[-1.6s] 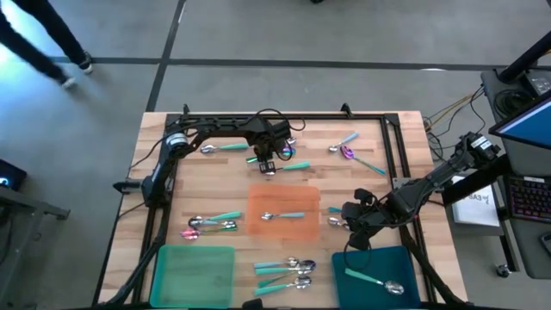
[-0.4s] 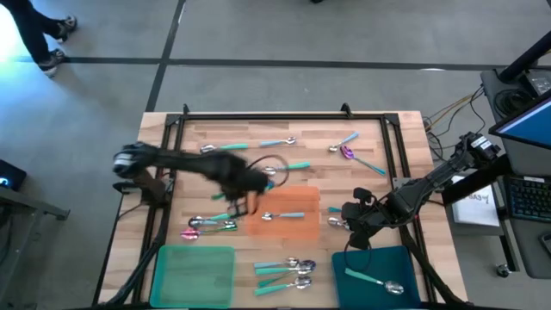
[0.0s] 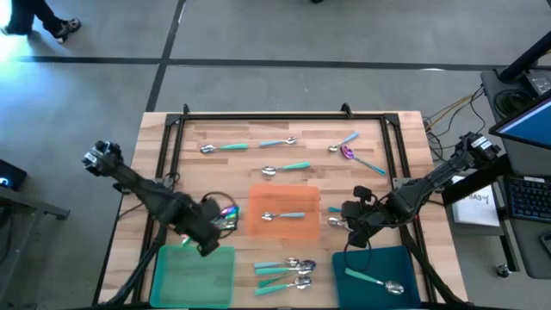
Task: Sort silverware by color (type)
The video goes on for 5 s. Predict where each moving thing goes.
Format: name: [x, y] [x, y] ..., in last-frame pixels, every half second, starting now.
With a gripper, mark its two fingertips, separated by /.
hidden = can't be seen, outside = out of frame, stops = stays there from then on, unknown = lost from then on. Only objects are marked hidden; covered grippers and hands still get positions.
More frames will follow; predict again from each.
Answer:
iridescent spoon with green handle: [209, 226] [199, 258] [194, 275] stops
robot's left gripper: [203, 233]/[204, 233] [195, 276]/[195, 277] [192, 266]/[193, 271] [217, 206]/[217, 211] [222, 165]/[222, 170] [231, 161]/[231, 166] [234, 149]/[235, 153] [229, 148]/[231, 152] [226, 146]/[229, 154] [223, 142]/[227, 149] [221, 145]/[224, 152]

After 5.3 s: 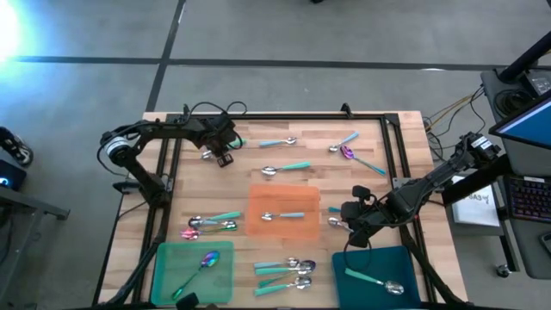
silver spoon with mint handle: [223, 149] [242, 154] [262, 159] [279, 167] [289, 189] [293, 202] [294, 207] [295, 207] [296, 205] stops
robot's left gripper: [222, 150]/[222, 150] [221, 145]/[221, 146] [251, 143]/[251, 144] [284, 172]/[284, 173] [294, 194]/[295, 195] [293, 203]/[294, 204] [296, 206]/[296, 207] stops
robot's right gripper: [343, 221]/[343, 216] [342, 221]/[343, 216] [342, 221]/[342, 217] [343, 223]/[343, 219] [341, 221]/[340, 216] [318, 225]/[318, 221] [308, 222]/[309, 218] [304, 207]/[305, 203] [303, 202]/[304, 199] [301, 200]/[303, 192] [301, 194]/[301, 191]

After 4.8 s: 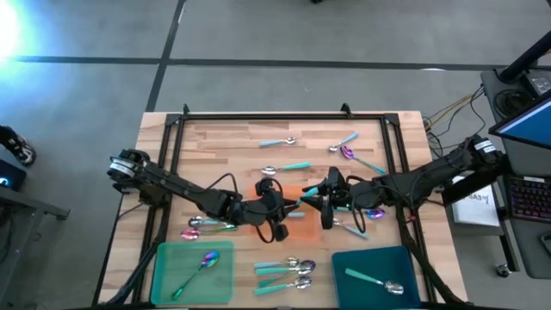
silver spoon with mint handle: [297, 203] [298, 201] [299, 200] [310, 213] [336, 236] [359, 254] [365, 271] stops
silver spoon with mint handle: [375, 281] [375, 281] [375, 281] [375, 281] [375, 281] [375, 281] [375, 281] [375, 285] [376, 292] stops
robot's left gripper: [298, 204]/[298, 205] [297, 202]/[299, 207] [297, 198]/[299, 205] [292, 188]/[295, 195] [284, 189]/[287, 195] [283, 188]/[286, 195] [281, 186]/[284, 192] [278, 196]/[280, 202] [270, 196]/[271, 202] [266, 180]/[268, 186] [268, 163]/[269, 169]
robot's right gripper: [300, 196]/[302, 189] [301, 193]/[302, 190] [301, 189]/[302, 186] [308, 208]/[308, 205] [335, 240]/[335, 236] [361, 247]/[362, 244] [374, 254]/[376, 250] [366, 264]/[369, 253] [354, 237]/[357, 228] [342, 203]/[345, 194] [349, 184]/[353, 176]

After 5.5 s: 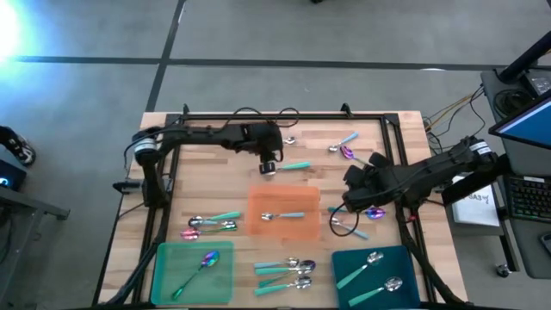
small spoon with light blue handle: [278, 142] [278, 140] [277, 139] [276, 137] [283, 158] [286, 182] [285, 208] [283, 220] stops
robot's left gripper: [273, 148]/[274, 153] [269, 139]/[271, 144] [262, 141]/[264, 146] [262, 145]/[262, 146] [270, 156]/[270, 158] [266, 191]/[267, 192] [263, 209]/[263, 211] [266, 207]/[264, 216] stops
robot's right gripper: [356, 181]/[360, 173] [358, 181]/[362, 174] [358, 181]/[362, 174] [358, 181]/[362, 174] [358, 181]/[361, 174] [357, 179]/[360, 173] [355, 176]/[358, 171] [360, 194]/[363, 185] [354, 206]/[354, 198] [352, 213]/[351, 205] [352, 213]/[353, 206]

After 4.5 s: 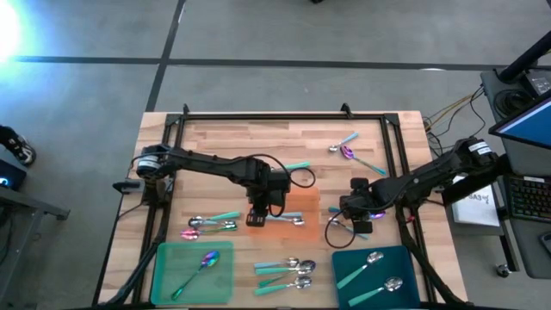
iridescent spoon with purple bowl: [357, 212] [356, 212] [355, 211] [351, 206] [342, 194] [324, 175] [310, 153] [304, 139] [302, 139] [299, 137] [290, 131]
robot's left gripper: [264, 208]/[263, 216] [264, 208]/[263, 216] [268, 209]/[266, 217] [266, 208]/[264, 216] [259, 204]/[256, 211] [265, 170]/[264, 179] [283, 145]/[287, 154] [285, 126]/[291, 132] [285, 122]/[291, 128] [293, 129]/[293, 130] [287, 120]/[287, 120]
robot's right gripper: [352, 213]/[351, 205] [352, 213]/[353, 206] [353, 211]/[353, 211] [351, 208]/[351, 208] [344, 195]/[344, 195] [316, 176]/[316, 176] [306, 141]/[306, 140] [300, 136]/[300, 136] [296, 136]/[297, 135] stops

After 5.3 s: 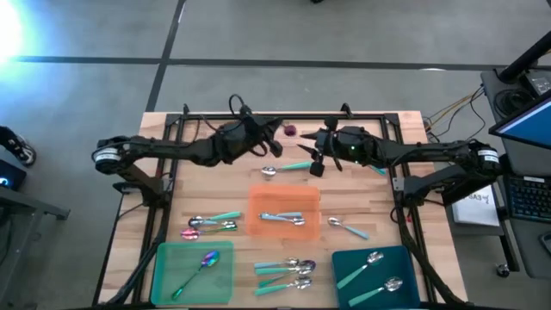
iridescent spoon with purple bowl: [285, 128] [252, 174] [214, 223] [189, 250] [185, 262] [184, 267] [184, 270] [194, 273] [209, 278] stops
robot's left gripper: [282, 118]/[282, 118] [254, 156]/[254, 156] [225, 212]/[225, 212] [206, 233]/[206, 233] [205, 248]/[205, 248] [203, 255]/[203, 255] [203, 259]/[203, 259] [211, 263]/[211, 263] [214, 269]/[215, 272] [192, 257]/[193, 261] [197, 231]/[198, 235]
robot's right gripper: [298, 143]/[300, 136] [329, 158]/[331, 153] [341, 163]/[343, 159] [343, 164]/[345, 160] stops

